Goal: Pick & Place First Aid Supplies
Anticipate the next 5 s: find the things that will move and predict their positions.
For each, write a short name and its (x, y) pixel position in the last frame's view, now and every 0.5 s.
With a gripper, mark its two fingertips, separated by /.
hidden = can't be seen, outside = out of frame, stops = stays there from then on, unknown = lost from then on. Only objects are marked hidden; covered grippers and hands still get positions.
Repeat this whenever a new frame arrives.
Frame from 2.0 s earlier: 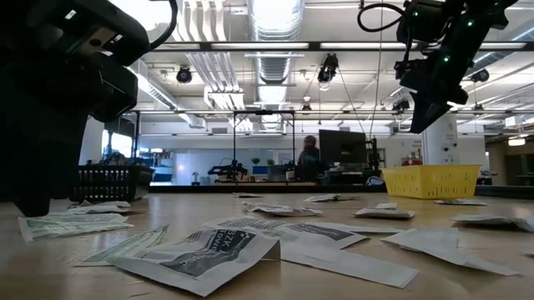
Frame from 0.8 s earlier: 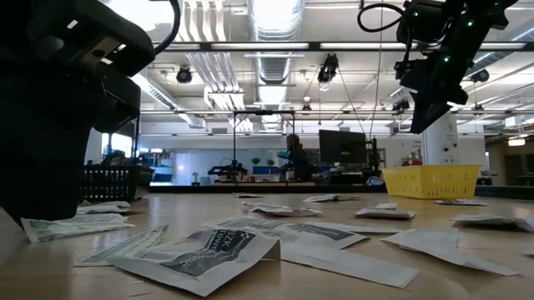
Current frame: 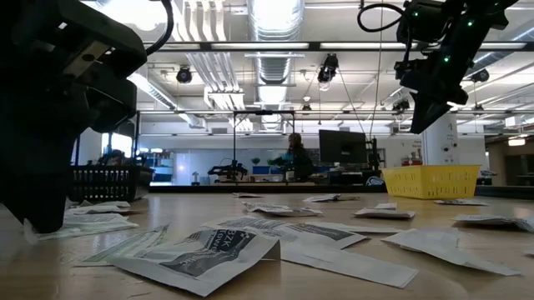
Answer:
green-printed bandage packet: (78, 228) (78, 205) (103, 145) (117, 119) (118, 140) (119, 152) (120, 161) hidden hidden hidden hidden
robot's left gripper: (60, 230)/(60, 230) (59, 195)/(59, 195) (84, 119)/(84, 119) (107, 116)/(107, 116) (100, 150)/(100, 150) (107, 160)/(107, 160) (109, 159)/(109, 159) (107, 157)/(115, 156) (132, 123)/(137, 122) (165, 99)/(168, 97) (179, 111)/(179, 108)
robot's right gripper: (413, 133)/(416, 133) (413, 133)/(415, 133) (411, 122)/(413, 123) (404, 114)/(405, 115) (375, 105)/(376, 107) (363, 104)/(364, 106) (361, 96)/(361, 98) (359, 80)/(359, 84) (356, 72)/(356, 75) (354, 68)/(356, 74) (350, 74)/(356, 89)

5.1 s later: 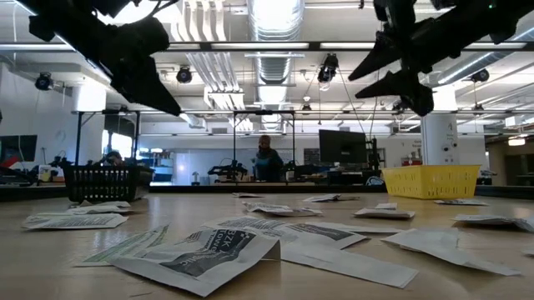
robot's right gripper: (348, 84)/(354, 98) (327, 88)/(334, 102) (334, 120)/(339, 128) (340, 153)/(331, 149) (334, 189)/(323, 183) (341, 201)/(330, 195) (336, 206)/(327, 200) (328, 203)/(326, 202) (327, 197)/(327, 197) (320, 168)/(320, 168) (334, 187)/(330, 184)

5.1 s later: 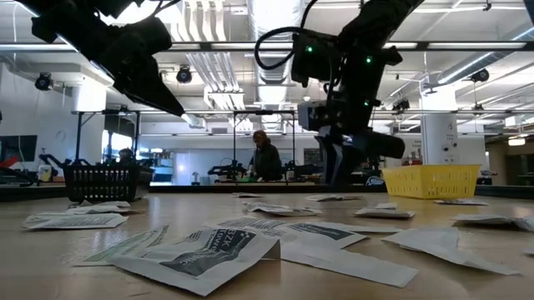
small white wipe packet: (323, 197) (323, 197) (323, 198) (324, 197) (327, 169) (349, 131) (382, 111) (397, 134) (412, 157) hidden hidden
robot's right gripper: (333, 187)/(328, 183) (334, 203)/(327, 199) (336, 217)/(331, 215) (321, 200)/(321, 200) (331, 164)/(331, 164) (354, 127)/(353, 127) (384, 111)/(384, 111) (409, 133)/(409, 133) (418, 159)/(418, 159) (416, 162)/(418, 162) (400, 137)/(405, 138)

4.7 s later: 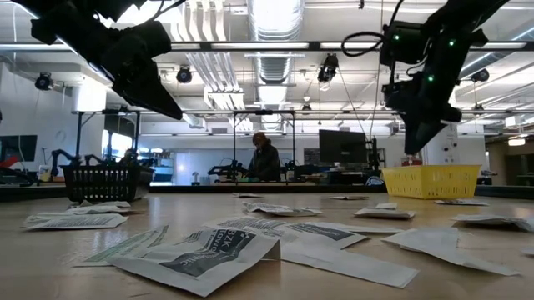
square white wipe packet: (103, 205) (103, 205) (103, 205) (103, 205) (103, 205) (103, 205) (103, 205) (100, 204) (96, 201) (149, 144) (191, 114)
robot's left gripper: (180, 117)/(180, 115) (179, 116)/(178, 110) (150, 97)/(141, 82) (92, 130)/(75, 118) (86, 168)/(69, 167) (101, 189)/(87, 195) (96, 204)/(83, 213) (80, 218)/(76, 220) (84, 204)/(84, 204) (142, 128)/(142, 128) (188, 75)/(188, 75)
robot's right gripper: (406, 154)/(411, 154) (398, 133)/(403, 133) (400, 129)/(402, 130) (398, 129)/(400, 130) (394, 127)/(396, 128) (394, 127)/(396, 128) (392, 127)/(395, 128) (392, 126)/(394, 127) (392, 126)/(393, 127) (385, 116)/(387, 117) (362, 84)/(362, 87)

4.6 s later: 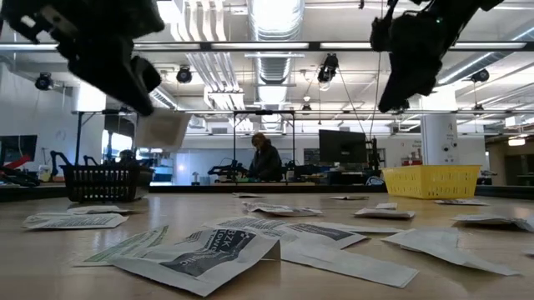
square white wipe packet: (162, 130) (199, 110) (235, 89) (272, 69) (275, 65) (287, 79) (310, 104) (346, 105) (381, 102) (402, 129) (415, 151)
robot's left gripper: (154, 111)/(154, 111) (198, 65)/(198, 65) (239, 53)/(239, 53) (258, 58)/(258, 58) (262, 55)/(262, 55) (264, 66)/(264, 66) (259, 79)/(259, 78) (250, 98)/(250, 96) (246, 96)/(245, 95) (243, 100)/(242, 98) (242, 102)/(241, 100)
robot's right gripper: (380, 109)/(380, 111) (359, 78)/(359, 80) (326, 52)/(321, 59) (294, 51)/(288, 59) (280, 58)/(275, 63) (282, 67)/(282, 67) (300, 92)/(300, 92) (349, 101)/(349, 101) (378, 85)/(378, 85) (400, 125)/(400, 125) (410, 146)/(410, 146)

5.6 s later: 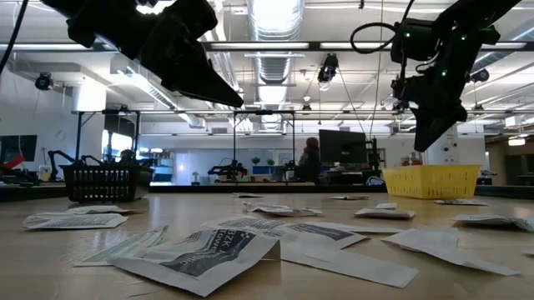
robot's left gripper: (240, 104)/(240, 103) (207, 118)/(204, 116) (145, 114)/(136, 106) (90, 107)/(76, 93) (145, 93)/(126, 77) (187, 97)/(171, 85) (180, 156)/(156, 145) (183, 218)/(162, 218) (170, 221)/(145, 219) (166, 248)/(142, 249) (147, 268)/(144, 268)
robot's right gripper: (417, 151)/(420, 151) (402, 128)/(406, 132) (405, 121)/(407, 124) (411, 115)/(412, 118) (409, 111)/(410, 114) stops

